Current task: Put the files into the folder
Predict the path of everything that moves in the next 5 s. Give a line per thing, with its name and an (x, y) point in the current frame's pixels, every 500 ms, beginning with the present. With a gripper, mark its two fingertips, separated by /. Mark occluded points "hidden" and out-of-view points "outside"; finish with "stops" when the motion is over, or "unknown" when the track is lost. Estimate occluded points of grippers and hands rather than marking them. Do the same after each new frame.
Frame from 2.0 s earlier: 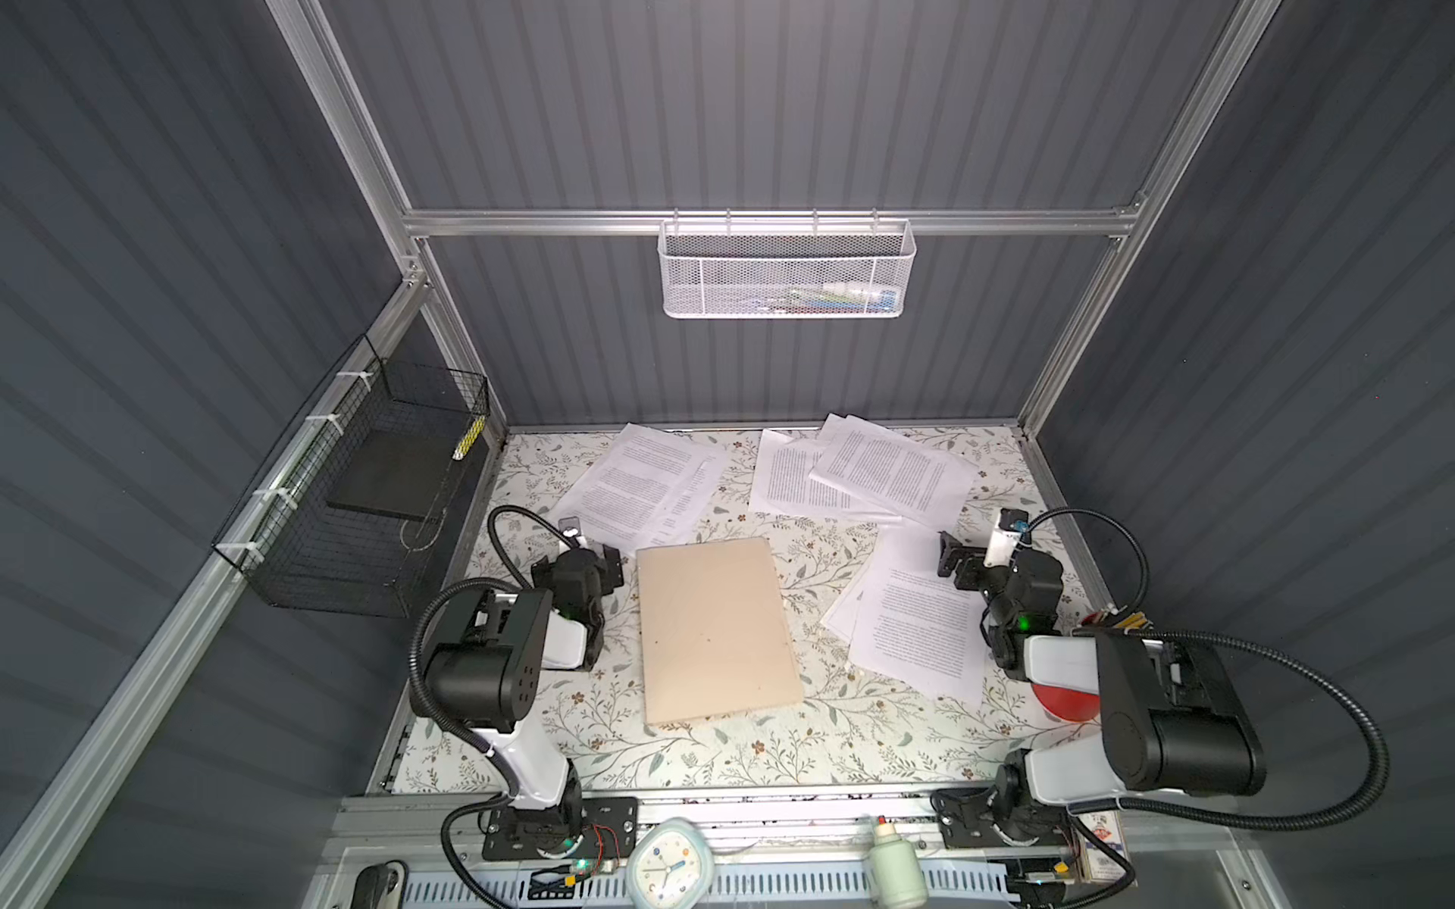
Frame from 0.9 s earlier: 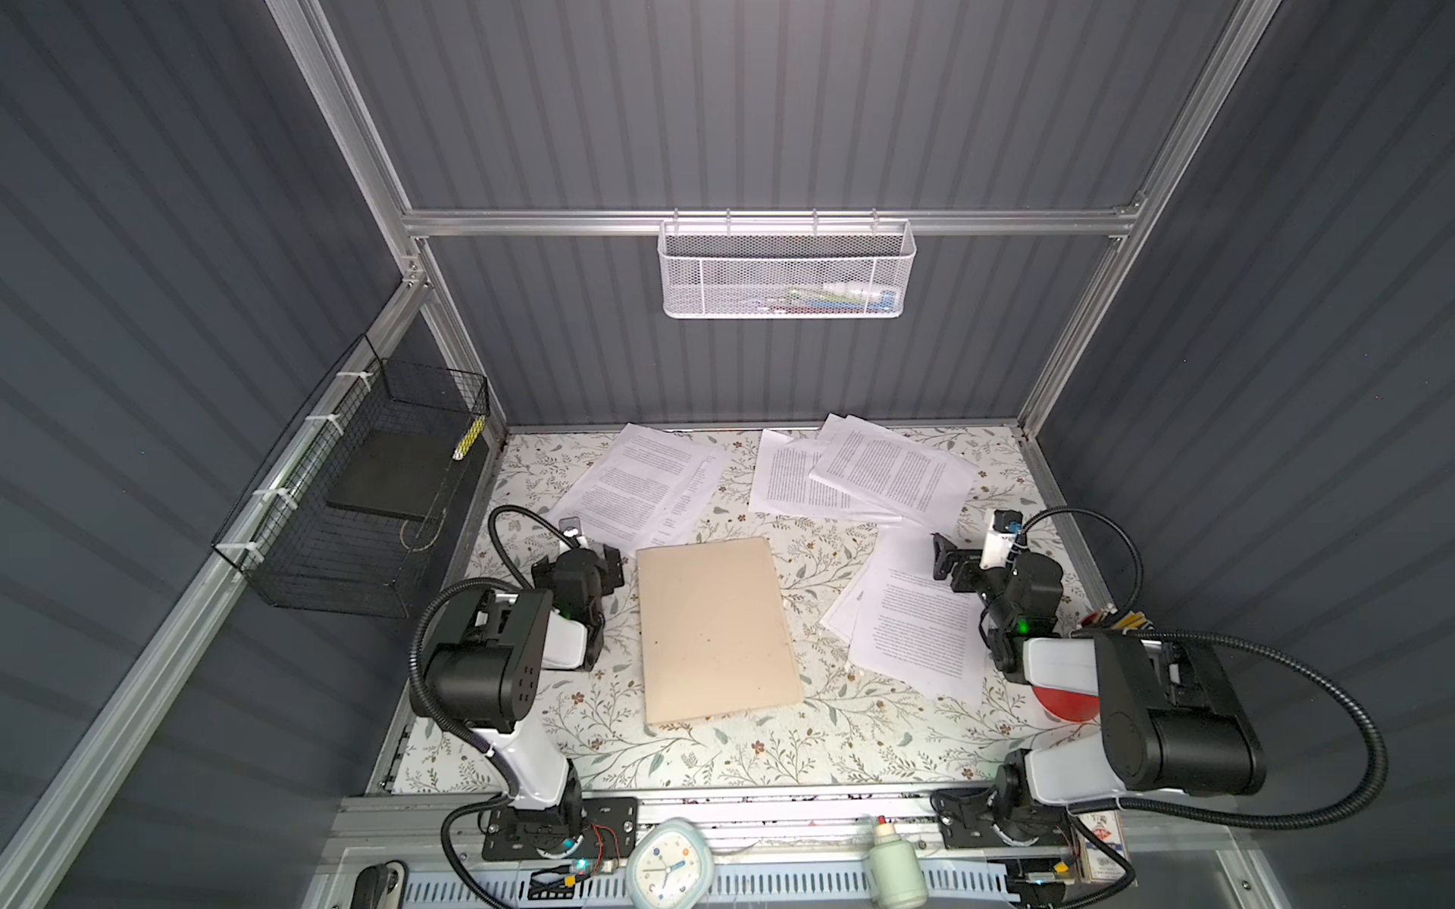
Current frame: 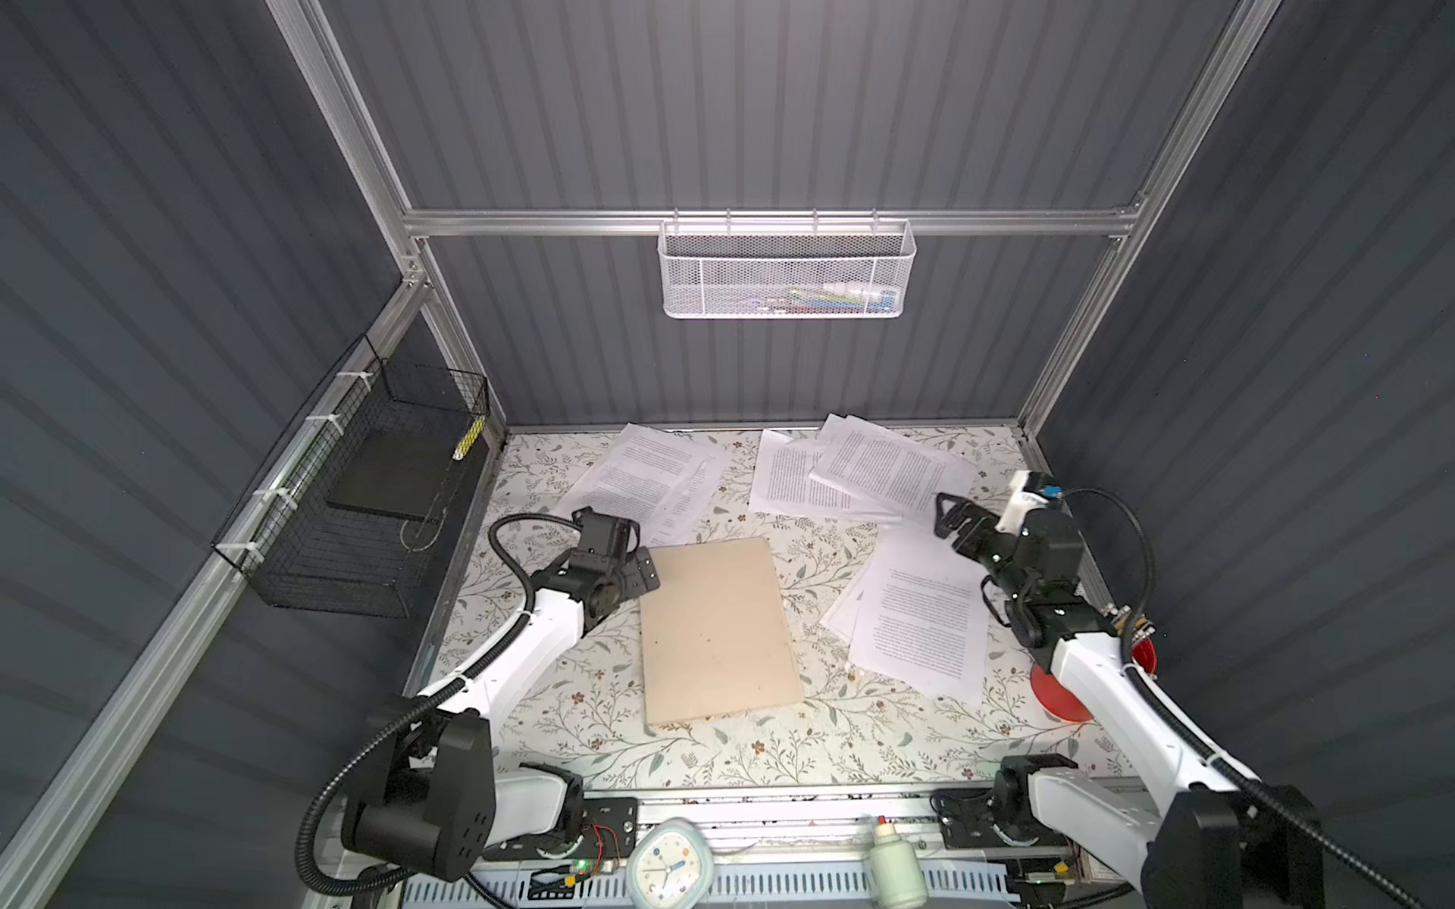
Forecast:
tan folder with metal clip: (716, 629) (716, 629) (716, 629) (716, 629) (720, 629) (721, 628) (743, 629) (774, 629) (781, 631) (770, 637) (731, 643)
robot's left gripper: (592, 587)/(644, 567) (631, 615)/(654, 606) (636, 614)/(647, 609) (638, 610)/(641, 608) (638, 609)/(639, 609) (641, 610)/(642, 610) (622, 589)/(648, 579) (617, 585)/(649, 574) (613, 585)/(666, 568) (592, 512)/(653, 497) (562, 457)/(632, 441)
robot's right gripper: (940, 496)/(984, 515) (808, 553)/(838, 556) (765, 581)/(783, 582) (757, 589)/(778, 590) (747, 592)/(773, 595) (746, 588)/(754, 590) (769, 585)/(769, 585) (801, 588)/(801, 588) (803, 585)/(812, 587) (741, 561)/(759, 562) (608, 565)/(634, 563)

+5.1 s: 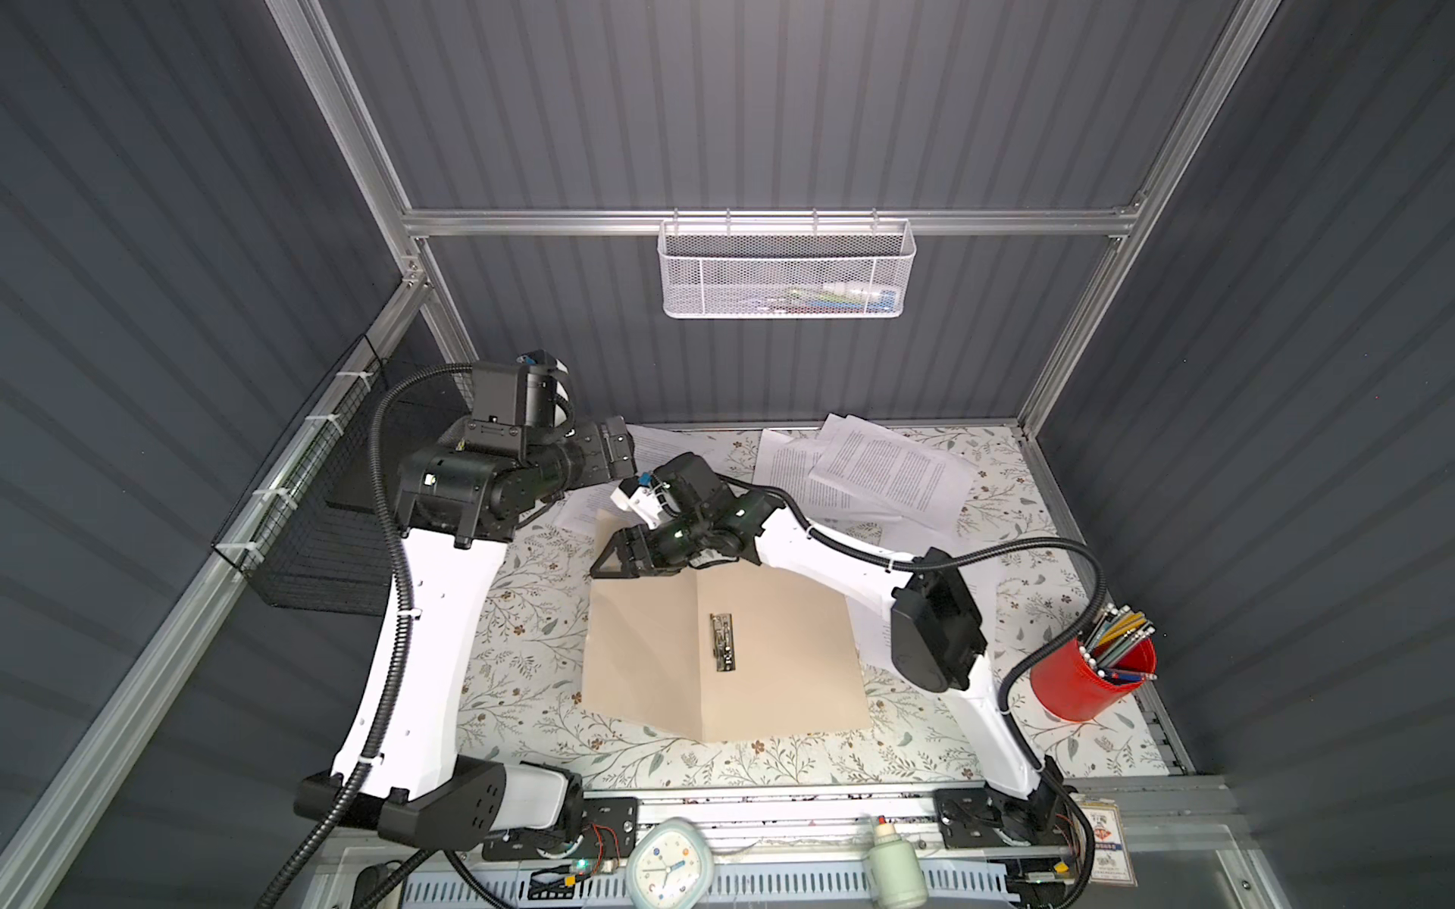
robot's left gripper: (562, 458)/(631, 443) (590, 504)/(653, 491) (646, 601)/(666, 594) (657, 631)/(658, 631) (655, 639)/(656, 639) (655, 639)/(656, 639) (655, 639)/(656, 639) (654, 639)/(655, 638) (651, 633)/(652, 633) stops
robot's right gripper: (596, 572)/(623, 570) (674, 569)/(706, 568) (719, 636)/(738, 636) (716, 657)/(725, 657) (713, 664)/(721, 665) (717, 663)/(724, 664) (718, 667)/(723, 667) (719, 667)/(719, 667) (724, 667)/(724, 667) (725, 664)/(725, 664) (733, 654)/(733, 654)

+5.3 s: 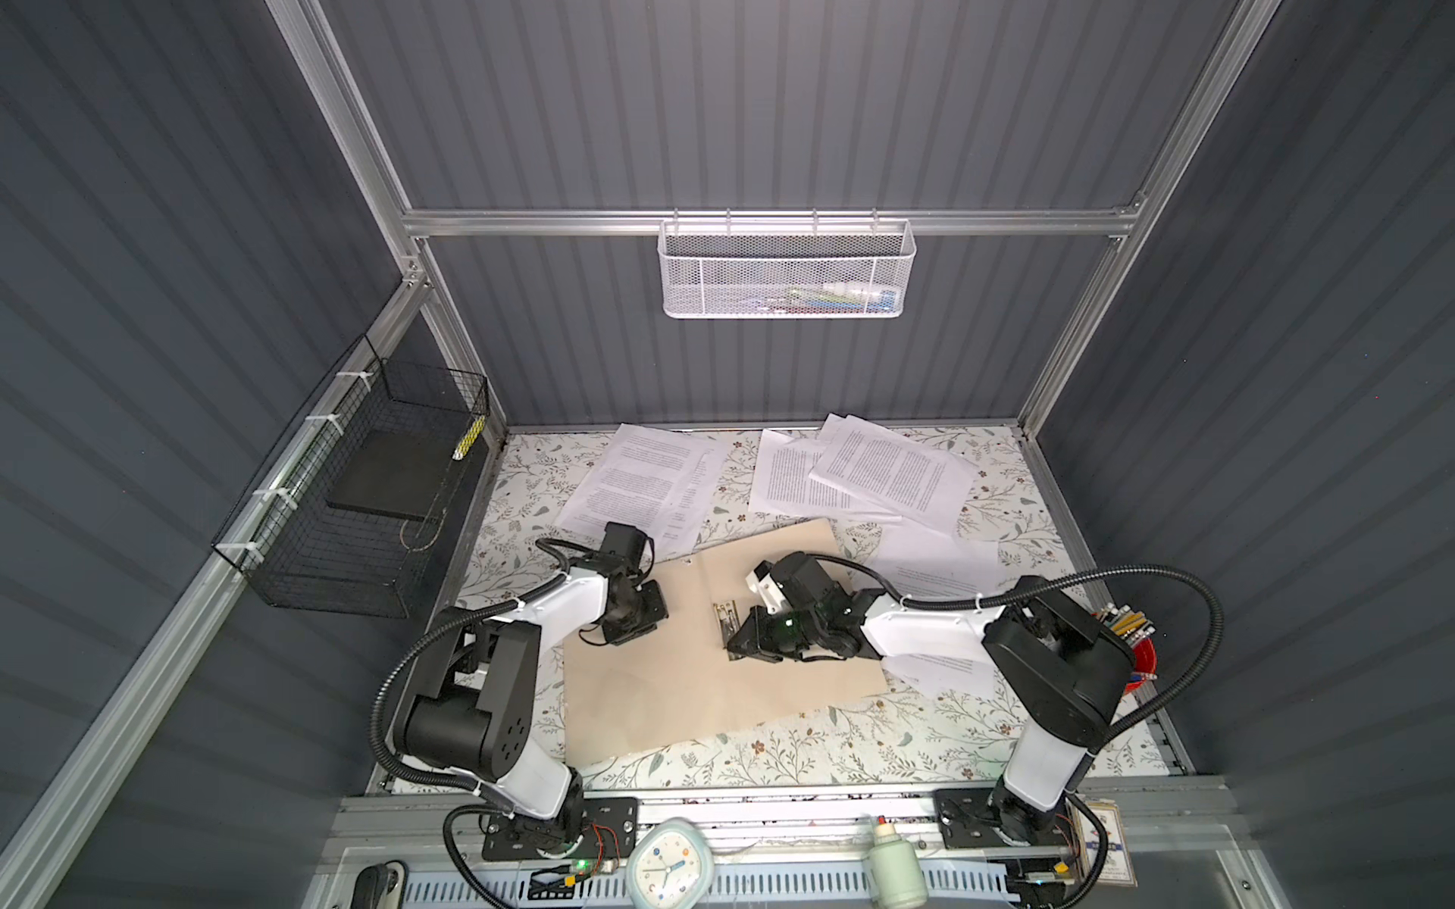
printed paper sheet: (632, 486) (633, 486) (635, 486) (639, 486) (644, 486) (648, 486) (656, 487) (681, 494) (693, 504) stops
printed paper sheet: (666, 489) (666, 489) (666, 489) (666, 489) (666, 489) (666, 489) (671, 487) (690, 481) stops
robot's left gripper: (651, 626)/(652, 626) (655, 627)/(655, 627) (631, 581)/(674, 565) (627, 561)/(679, 546) (624, 539)/(675, 523) (613, 520)/(661, 505) (623, 513)/(668, 500) (692, 519)/(737, 512) (672, 495)/(716, 479) (654, 512)/(696, 496) (657, 514)/(699, 499)
robot's right gripper: (729, 646)/(732, 646) (728, 640)/(754, 642) (761, 583)/(803, 582) (724, 621)/(726, 620) (712, 587)/(714, 587) (714, 553)/(736, 553) (742, 560)/(772, 564) (762, 525)/(793, 534) (751, 506)/(782, 513) (738, 503)/(765, 510) (732, 500)/(758, 509)

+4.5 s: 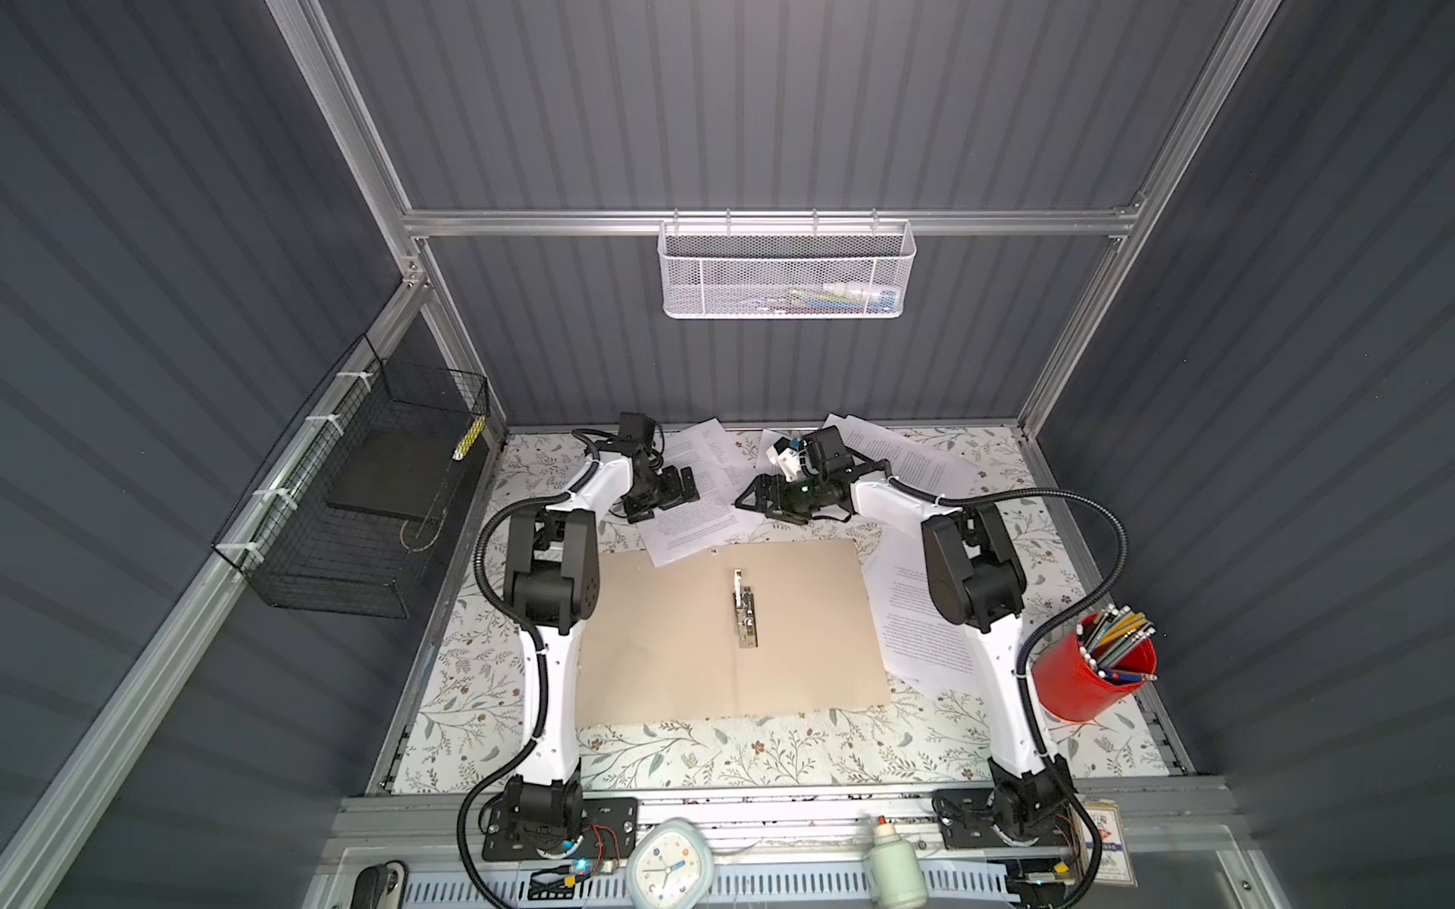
printed paper sheet: (693, 504) (693, 504) (693, 504) (696, 503) (700, 502) (706, 502) (712, 502) (730, 497) (746, 514) stops
robot's left gripper: (654, 512)/(696, 496) (657, 514)/(699, 499) (659, 514)/(701, 500) (667, 517)/(709, 504) (671, 521)/(714, 508) (676, 527)/(719, 516) (682, 528)/(723, 516) (676, 521)/(718, 503) (679, 582)/(713, 548) (699, 573)/(721, 537) (717, 555)/(723, 542)
robot's right gripper: (738, 503)/(765, 510) (732, 500)/(758, 509) (723, 498)/(744, 508) (731, 501)/(757, 511) (723, 504)/(748, 516) (719, 489)/(742, 499) (731, 508)/(741, 513) (750, 493)/(750, 493) (792, 527)/(792, 527) stops

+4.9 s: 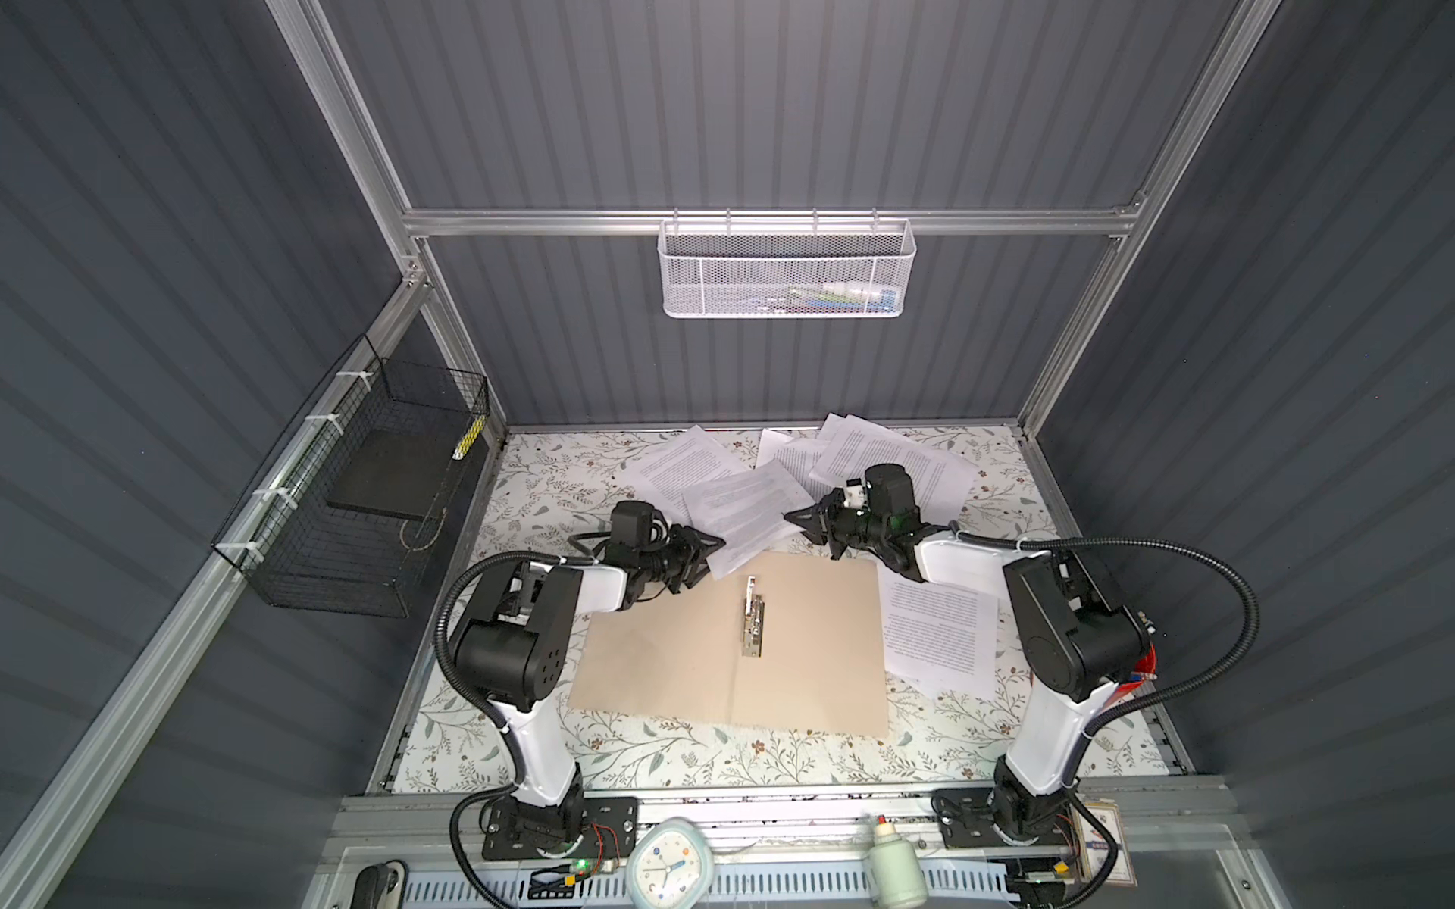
tan folder with metal clip: (734, 636) (734, 636) (734, 636) (734, 636) (734, 636) (734, 636) (734, 636) (736, 636) (740, 633) (759, 627) (768, 625)
printed paper sheet: (748, 511) (759, 509) (771, 507) (814, 473) (807, 487) (800, 502) (816, 520) (835, 520) (838, 522) (840, 503) (809, 494)
robot's left gripper: (715, 560)/(723, 541) (726, 525)/(726, 525) (751, 503)/(751, 502) (782, 467)/(782, 466) (771, 485)/(771, 484) (761, 490)/(761, 490) (697, 568)/(740, 553) (725, 644)/(770, 650) (740, 661)/(782, 663) (785, 637)/(822, 632) (739, 637)/(783, 631)
robot's right gripper: (787, 517)/(787, 517) (793, 520)/(808, 553) (840, 536)/(862, 565) (841, 505)/(850, 527) (843, 496)/(842, 510) (841, 502)/(841, 506) (844, 509)/(844, 509) (855, 508)/(855, 508) (857, 510)/(857, 510) (853, 492)/(853, 492) (845, 472)/(845, 472)

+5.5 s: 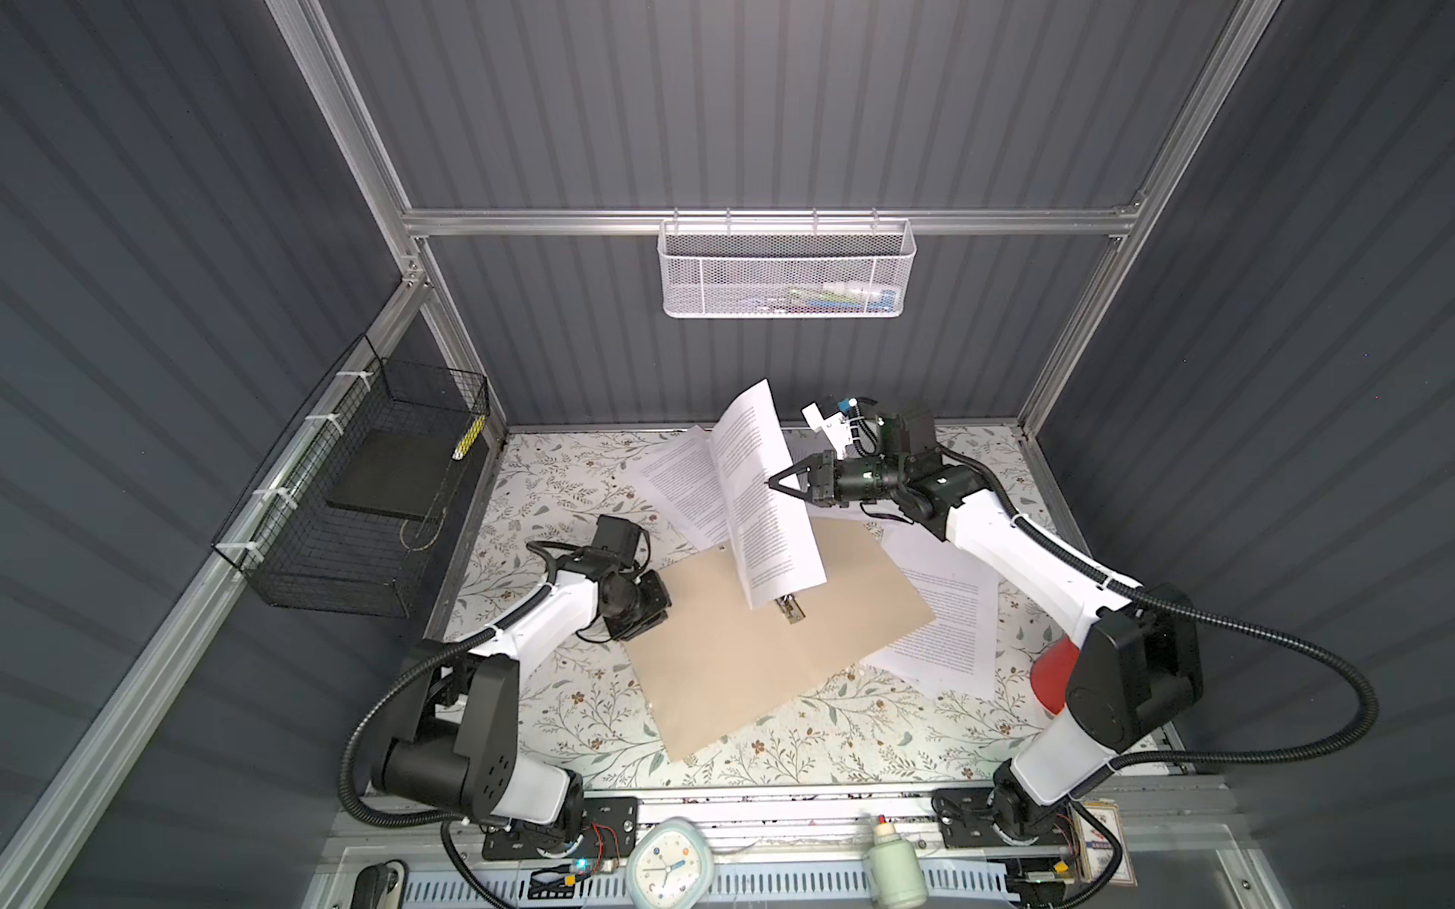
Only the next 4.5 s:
printed paper sheet: (764, 495) (748, 542) (731, 564) (712, 564) (701, 575) (697, 585) (696, 589) (703, 575) stops
robot's left gripper: (663, 618)/(668, 615) (641, 615)/(641, 615) (642, 613)/(643, 612) (643, 611)/(644, 610) (644, 600)/(644, 600) (622, 589)/(623, 589) (616, 643)/(617, 642) (631, 607)/(631, 606) (640, 582)/(641, 582) (641, 582)/(641, 581)
robot's right gripper: (772, 485)/(772, 485) (770, 537)/(771, 537) (754, 544)/(754, 544) (733, 553)/(733, 553) (718, 562)/(718, 562) (720, 570)/(720, 570) (722, 570)/(722, 570) (728, 560)/(728, 560) stops

